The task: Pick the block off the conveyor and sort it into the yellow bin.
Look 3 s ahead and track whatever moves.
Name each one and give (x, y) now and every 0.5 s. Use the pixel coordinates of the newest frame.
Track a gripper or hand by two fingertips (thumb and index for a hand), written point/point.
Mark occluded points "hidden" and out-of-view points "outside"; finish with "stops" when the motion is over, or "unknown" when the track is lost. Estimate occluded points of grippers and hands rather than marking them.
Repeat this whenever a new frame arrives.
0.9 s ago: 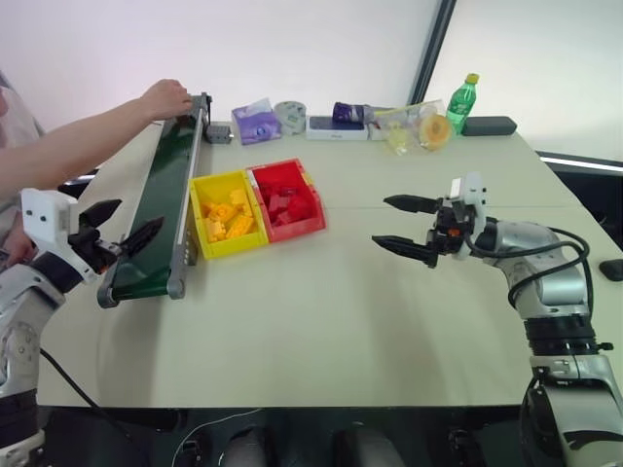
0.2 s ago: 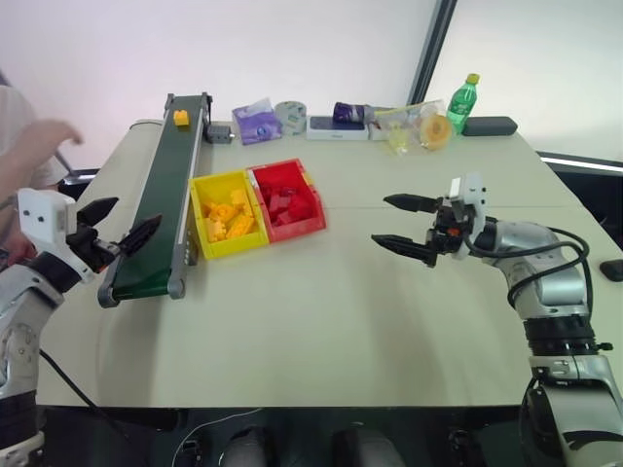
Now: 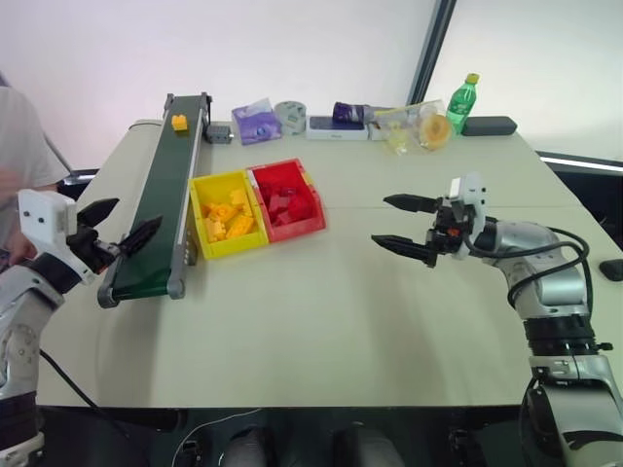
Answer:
yellow toy block: (179, 123) (176, 136) (172, 151) (166, 167) (164, 187) (158, 208) (159, 192)
left gripper: (119, 199)/(163, 216) (122, 204)/(164, 221) (120, 207)/(163, 224) (109, 181)/(158, 188) (123, 198)/(167, 203) (139, 208)/(178, 209) (147, 190)/(172, 190)
human hand on the left: (8, 264)/(19, 264) (10, 260)/(19, 263) (3, 267)/(10, 270) (2, 271)/(9, 275) (2, 267)/(9, 272) stops

